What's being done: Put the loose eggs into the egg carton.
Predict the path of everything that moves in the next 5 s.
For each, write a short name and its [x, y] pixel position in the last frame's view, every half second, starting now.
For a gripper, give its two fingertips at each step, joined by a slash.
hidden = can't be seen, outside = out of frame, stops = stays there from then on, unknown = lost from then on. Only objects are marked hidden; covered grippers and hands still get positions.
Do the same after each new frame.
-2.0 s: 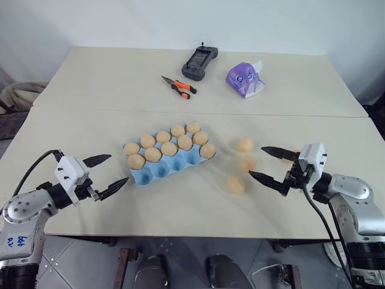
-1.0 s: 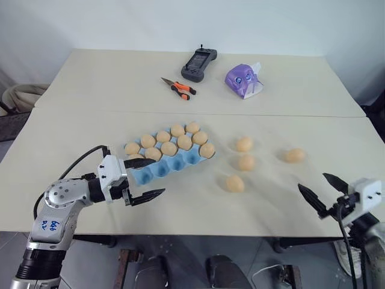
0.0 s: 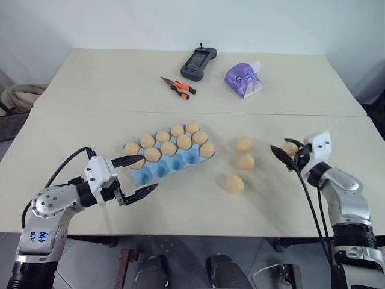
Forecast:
brown egg: [289, 149] [253, 152] [218, 154] [193, 156] stops
brown egg: [235, 184] [237, 185] [239, 186] [237, 185] [235, 184] [232, 183] [208, 173] [184, 162] [176, 160] stops
left gripper: [145, 157]/[159, 184] [142, 157]/[158, 182] [139, 157]/[157, 180] [147, 156]/[164, 179] [151, 157]/[164, 181] [142, 163]/[154, 190] [130, 166]/[146, 190] [118, 170]/[138, 190] [123, 167]/[142, 187] [142, 160]/[157, 182] [158, 155]/[170, 179]
right gripper: [284, 139]/[270, 145] [261, 137]/[247, 148] [239, 134]/[224, 152] [264, 146]/[245, 163] [288, 172]/[269, 187] [244, 165]/[233, 186] [212, 158]/[203, 177] [180, 150]/[173, 168] [193, 150]/[182, 169] [253, 167]/[235, 183] [300, 175]/[276, 189]

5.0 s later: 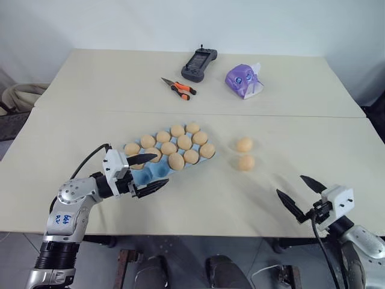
brown egg: [246, 163] [248, 163] [245, 164] [187, 157] [160, 165] [160, 169] [160, 168] [161, 168] [158, 169] [156, 169] hidden
brown egg: [244, 144] [246, 145] [245, 144] hidden [243, 144] [244, 144] [244, 143] [245, 145] [216, 146] [168, 150] [133, 165]
left gripper: [158, 155]/[170, 179] [153, 159]/[167, 183] [148, 162]/[163, 185] [110, 167]/[132, 183] [114, 167]/[136, 184] [141, 158]/[159, 179] [156, 156]/[169, 179] [157, 159]/[171, 182] [137, 166]/[155, 187] [107, 174]/[130, 189] [85, 182]/[113, 193]
right gripper: [300, 175]/[276, 189] [266, 161]/[246, 175] [249, 159]/[232, 167] [189, 150]/[175, 167] [183, 151]/[170, 172] [241, 144]/[224, 164] [286, 163]/[263, 176] [263, 144]/[244, 156] [221, 141]/[206, 155] [171, 141]/[159, 160] [135, 155]/[125, 178]

